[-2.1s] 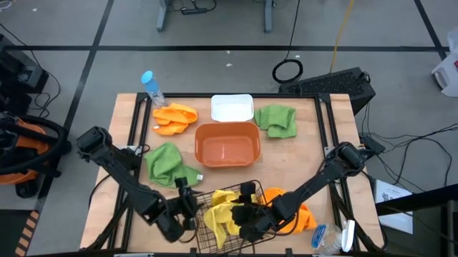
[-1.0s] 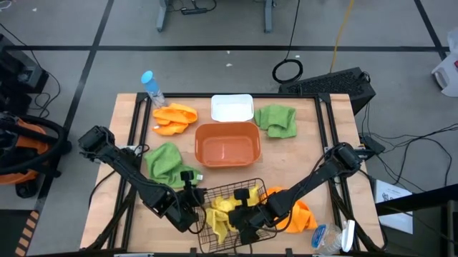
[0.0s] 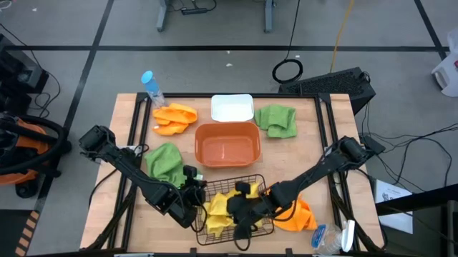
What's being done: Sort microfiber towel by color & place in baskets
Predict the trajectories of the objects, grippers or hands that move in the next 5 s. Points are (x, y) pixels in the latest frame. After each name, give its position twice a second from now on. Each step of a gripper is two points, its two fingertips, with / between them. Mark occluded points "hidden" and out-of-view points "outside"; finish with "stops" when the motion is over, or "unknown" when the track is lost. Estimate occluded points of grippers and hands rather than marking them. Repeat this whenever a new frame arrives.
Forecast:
green towel: (170, 166) (170, 166) (170, 166) (170, 166) (170, 166) (170, 166) (171, 166) (172, 165) (177, 156) (187, 144) (203, 145)
robot's left gripper: (207, 182)/(207, 183) (206, 179)/(207, 185) (204, 181)/(205, 191) (179, 170)/(182, 180) (165, 164)/(169, 172) (163, 161)/(172, 177) (167, 166)/(172, 177) (173, 172)/(173, 172) (172, 158)/(173, 158) (184, 144)/(184, 144) (202, 146)/(202, 146)
robot's right gripper: (227, 218)/(227, 210) (224, 213)/(224, 212) (223, 215)/(224, 209) (230, 215)/(231, 203) (239, 212)/(241, 200) (237, 216)/(239, 204) (238, 219)/(239, 206) (240, 221)/(240, 208) (239, 208)/(239, 195) (233, 172)/(233, 160) (218, 159)/(219, 142)

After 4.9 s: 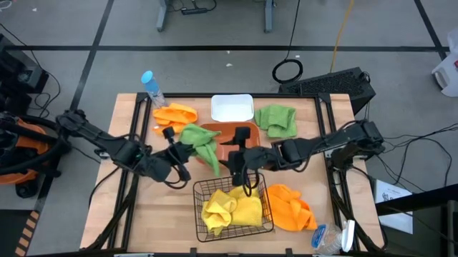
green towel: (201, 144) (208, 147) (215, 143) (222, 139) (228, 138) (234, 139) (238, 141) (240, 142) (235, 146) stops
robot's left gripper: (199, 145)/(200, 145) (213, 151)/(214, 152) (214, 149)/(215, 151) (197, 129)/(202, 144) (188, 124)/(195, 138) (189, 126)/(196, 139) (189, 127)/(197, 140) (190, 128)/(198, 141) (191, 132)/(198, 146) stops
robot's right gripper: (219, 159)/(220, 144) (213, 161)/(213, 141) (214, 153)/(213, 147) (222, 141)/(222, 140) (233, 144)/(233, 143) (234, 145)/(234, 144) (238, 139)/(238, 138) (239, 142)/(241, 141) (235, 146)/(241, 136) (251, 134)/(258, 122) (263, 131)/(269, 120)

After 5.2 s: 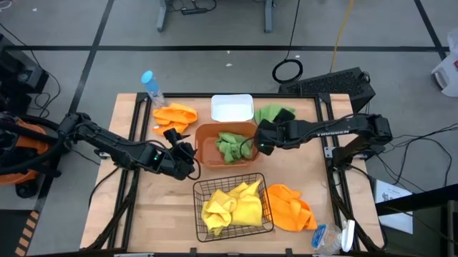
green towel: (276, 120) (276, 120) (276, 120) (276, 120) (276, 121) (264, 116) (243, 125) (220, 138) (214, 138) (217, 141) (218, 144)
robot's left gripper: (191, 135)/(197, 149) (192, 136)/(198, 150) (192, 136)/(199, 150) (193, 137)/(199, 152) (194, 138)/(200, 153) (197, 139)/(203, 154) (202, 141)/(207, 156) (193, 133)/(200, 148) (179, 120)/(188, 133) (171, 121)/(182, 132) (166, 120)/(176, 128)
robot's right gripper: (265, 132)/(272, 122) (272, 133)/(281, 122) (271, 130)/(282, 117) (273, 132)/(280, 125) (278, 128)/(279, 128) (271, 120)/(271, 120) (253, 137)/(253, 136) (229, 140)/(229, 139) (216, 143)/(217, 141) (224, 149)/(228, 141) (217, 146)/(220, 139)

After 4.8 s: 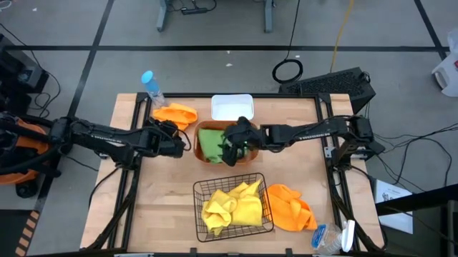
orange towel: (174, 119) (174, 119) (174, 119) (175, 118) (177, 121) (180, 126) (184, 122) (200, 124) (210, 124) (213, 119) (217, 113)
robot's left gripper: (167, 121)/(178, 130) (171, 123)/(179, 129) (171, 121)/(181, 129) (174, 124)/(179, 129) (175, 132)/(175, 133) (178, 129)/(178, 129) (183, 123)/(183, 123) (191, 108)/(191, 108) (215, 123)/(215, 124) (215, 128)/(215, 130) (209, 114)/(209, 116)
robot's right gripper: (218, 145)/(222, 135) (219, 147)/(219, 146) (219, 151)/(220, 148) (221, 162)/(222, 156) (225, 164)/(226, 159) (239, 159)/(240, 154) (246, 154)/(247, 149) (212, 142)/(214, 132) (206, 132)/(212, 113) (208, 119)/(208, 118) (217, 113)/(217, 113)

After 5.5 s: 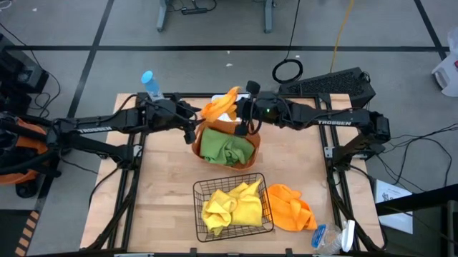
brown plastic tub: (226, 144) (226, 144) (226, 144) (229, 146) (232, 148) stops
orange towel: (221, 106) (232, 96) (230, 100) (232, 102) (233, 104) (235, 105) (239, 107) (239, 108) (237, 111) stops
robot's left gripper: (202, 109)/(205, 119) (195, 116)/(200, 124) (194, 128)/(198, 136) (200, 146)/(202, 155) (197, 153)/(198, 162) (196, 152)/(197, 162) (196, 152)/(198, 162) stops
robot's right gripper: (227, 103)/(227, 103) (232, 91)/(232, 91) (231, 91)/(231, 91) (235, 80)/(235, 80) (233, 89)/(233, 89) (236, 100)/(238, 97) (243, 104)/(247, 97) (247, 103)/(250, 94) (247, 106)/(249, 99) (240, 116)/(240, 115) (244, 109)/(244, 109)

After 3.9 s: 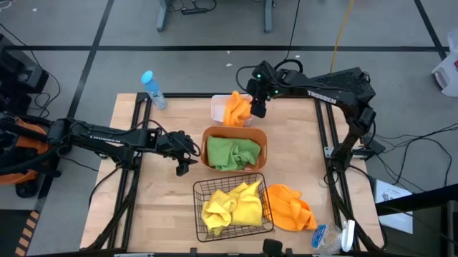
orange towel: (290, 209) (290, 209) (290, 209) (290, 209) (290, 209) (290, 209) (290, 209) (289, 208) (288, 195) (287, 180) (286, 164)
robot's left gripper: (196, 152)/(198, 162) (198, 151)/(199, 161) (199, 154)/(199, 163) (199, 160)/(199, 170) (202, 165)/(201, 176) (202, 162)/(202, 173) (202, 162)/(202, 173) (202, 162)/(202, 173) (202, 162)/(202, 173) (203, 159)/(204, 170) (212, 153)/(212, 165)
robot's right gripper: (249, 104)/(251, 95) (240, 114)/(241, 114) (239, 111)/(239, 111) (269, 125)/(271, 120) (289, 175)/(293, 166) (284, 187)/(289, 175) (283, 194)/(289, 182) (281, 193)/(285, 184) (287, 185)/(287, 185) (291, 179)/(291, 179) (296, 148)/(296, 147)

